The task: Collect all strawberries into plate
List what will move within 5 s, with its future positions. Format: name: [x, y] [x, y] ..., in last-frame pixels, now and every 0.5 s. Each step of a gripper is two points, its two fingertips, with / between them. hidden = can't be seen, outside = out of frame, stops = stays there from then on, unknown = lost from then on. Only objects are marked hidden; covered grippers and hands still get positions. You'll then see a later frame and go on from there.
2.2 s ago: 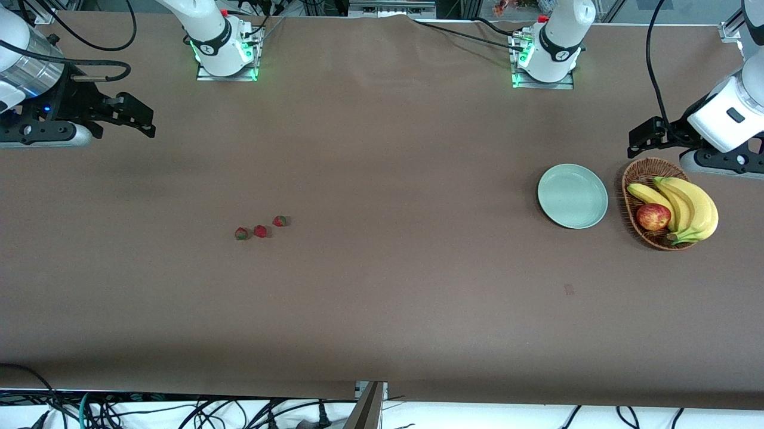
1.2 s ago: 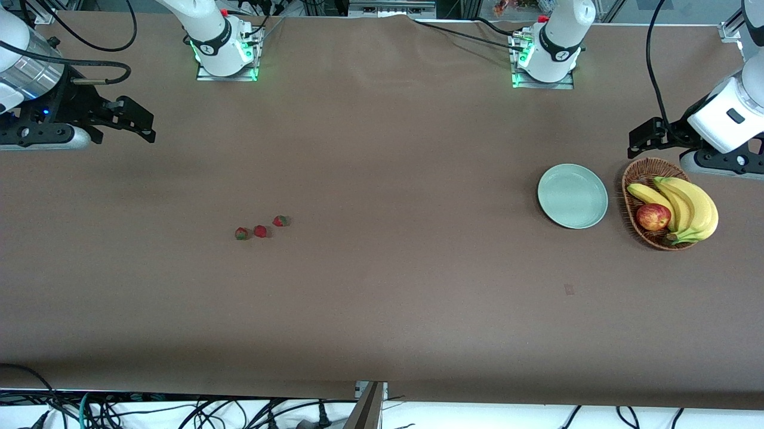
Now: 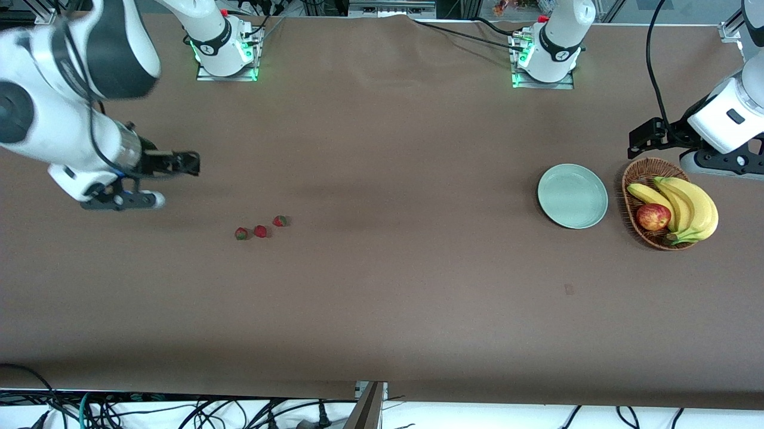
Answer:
dark red strawberry: [241, 234] [241, 234] [241, 234] [241, 234] [241, 234] [241, 234] hidden hidden hidden hidden [443, 212]
robot's left gripper: [630, 154]/[678, 160] [630, 154]/[678, 160] [630, 154]/[678, 160] [630, 154]/[678, 160] [630, 154]/[678, 160] [630, 154]/[678, 160] [630, 154]/[678, 160] [631, 155]/[678, 160] [629, 157]/[675, 162] [622, 163]/[667, 167] [615, 165]/[659, 170]
robot's right gripper: [154, 174]/[195, 173] [199, 211]/[232, 210] [213, 225]/[243, 224] [218, 229]/[242, 229] [222, 234]/[245, 234] [229, 236]/[239, 236] [239, 238]/[250, 238] [304, 226]/[315, 229] [394, 210]/[404, 214] [429, 194]/[439, 198] [418, 197]/[441, 207]

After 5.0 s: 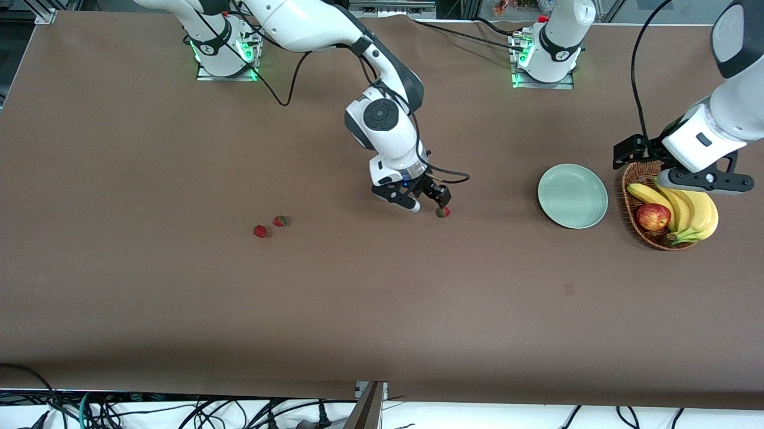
bright red strawberry: [260, 231] [260, 231] hidden hidden hidden hidden hidden hidden [412, 210] [429, 214] [432, 213]
robot's left gripper: [615, 165]/[659, 170] [561, 175]/[603, 178] [477, 192]/[513, 192] [429, 207]/[461, 205] [430, 218]/[460, 216] [435, 220]/[457, 218] [443, 224]/[454, 222] [506, 202]/[518, 200] [578, 199]/[590, 199] [567, 201]/[578, 201] [561, 201]/[588, 202]
robot's right gripper: [418, 197]/[441, 207] [341, 221]/[368, 228] [267, 240]/[296, 240] [242, 240]/[268, 238] [244, 235]/[265, 234] [250, 232]/[261, 232] [261, 231]/[273, 231] [331, 218]/[342, 221] [405, 207]/[415, 212] [417, 205]/[433, 214] [384, 216]/[406, 228]

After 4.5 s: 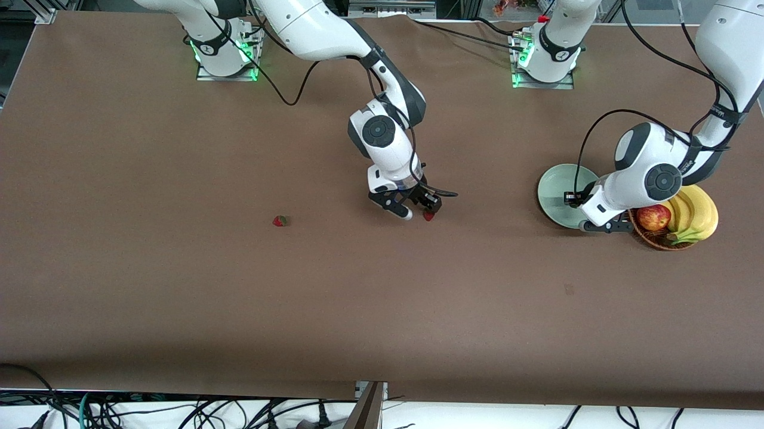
robot's left gripper: [567, 201]/[578, 201] [562, 201]/[587, 201] [508, 201]/[540, 199] [439, 199]/[471, 193] [423, 212]/[452, 206] [428, 215]/[447, 211] [430, 211]/[440, 209] [473, 217]/[484, 214] [556, 214]/[567, 212] [557, 205]/[568, 204] [551, 206]/[578, 204]
robot's right gripper: [417, 204]/[433, 213] [388, 215]/[409, 227] [323, 226]/[350, 232] [263, 234]/[289, 233] [257, 231]/[281, 231] [264, 223]/[285, 224] [270, 223]/[283, 223] [279, 224]/[291, 225] [337, 214]/[349, 217] [394, 208]/[405, 212] [413, 199]/[430, 207]

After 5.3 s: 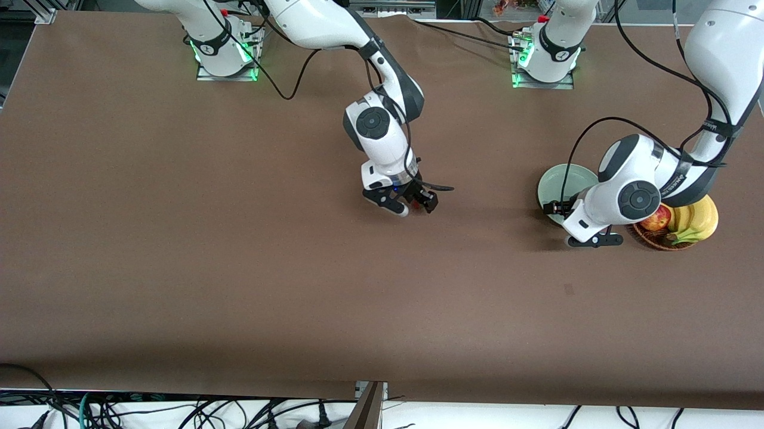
red strawberry with green top: [418, 203] [418, 203] hidden hidden hidden hidden hidden hidden hidden [571, 211] [567, 212]
robot's left gripper: [550, 209]/[582, 207] [538, 212]/[573, 211] [452, 198]/[485, 194] [402, 195]/[433, 191] [406, 209]/[436, 204] [404, 205]/[428, 201] [414, 206]/[424, 204] [470, 210]/[481, 207] [559, 206]/[570, 204] [575, 201]/[586, 200] [562, 204]/[593, 202]
robot's right gripper: [411, 202]/[429, 211] [359, 207]/[386, 218] [289, 214]/[325, 218] [259, 200]/[297, 203] [227, 188]/[268, 190] [228, 187]/[269, 188] [203, 181]/[243, 181] [178, 160]/[219, 157] [148, 146]/[191, 142] [138, 134]/[182, 130] [131, 134]/[176, 131]

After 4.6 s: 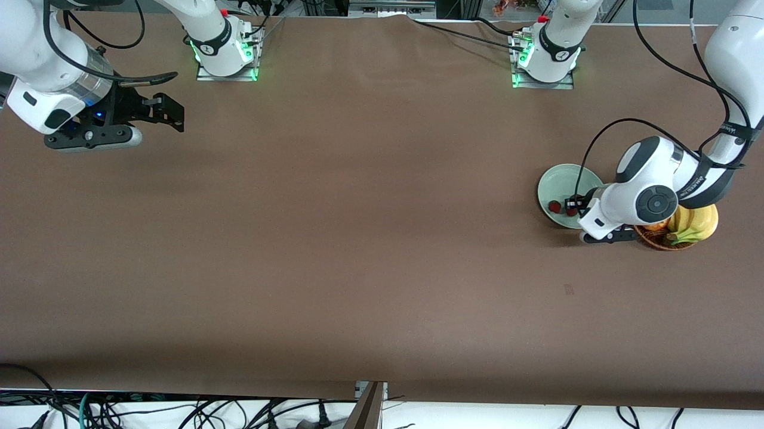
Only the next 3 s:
robot's left gripper: [570, 202]/[586, 200] [564, 207]/[597, 205] [606, 206]/[645, 205] [621, 199]/[663, 202] [638, 178]/[685, 183] [629, 165]/[676, 170] [622, 162]/[668, 167]
robot's right gripper: [136, 133]/[180, 129] [129, 135]/[175, 131] [118, 136]/[166, 133] stops

